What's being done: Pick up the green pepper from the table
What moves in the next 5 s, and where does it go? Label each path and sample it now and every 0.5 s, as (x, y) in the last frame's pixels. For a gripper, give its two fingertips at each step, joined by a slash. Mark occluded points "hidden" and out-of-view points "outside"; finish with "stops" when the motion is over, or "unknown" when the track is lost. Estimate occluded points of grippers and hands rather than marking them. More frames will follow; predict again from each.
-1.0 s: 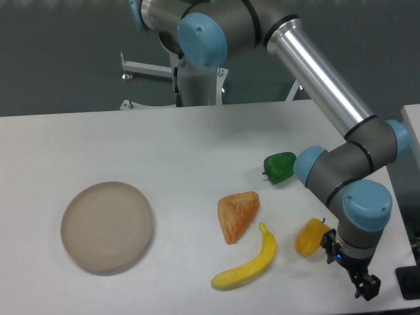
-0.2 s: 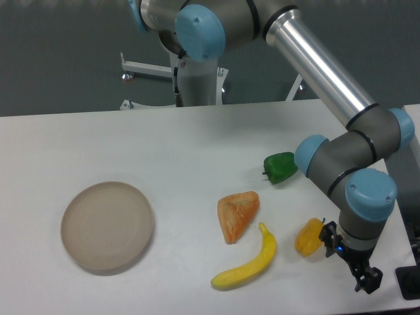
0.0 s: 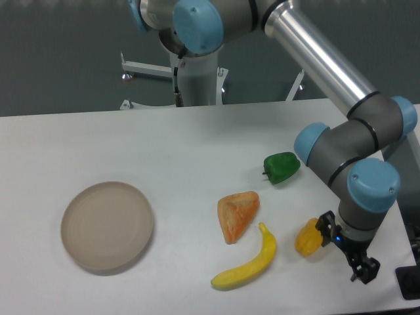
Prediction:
green pepper: (282, 167) (282, 167) (282, 167) (282, 167) (282, 167) (282, 167) (282, 167) (281, 167) (281, 168) (289, 175) (301, 186)
gripper: (355, 278)/(327, 246) (340, 229)/(314, 197) (319, 190)/(299, 160) (310, 183)/(292, 153) (303, 180)/(285, 151) (303, 176)/(285, 148) (295, 175)/(278, 147) (292, 177)/(275, 150) (290, 175)/(276, 153) (293, 173)/(285, 160) (319, 194)/(309, 181)

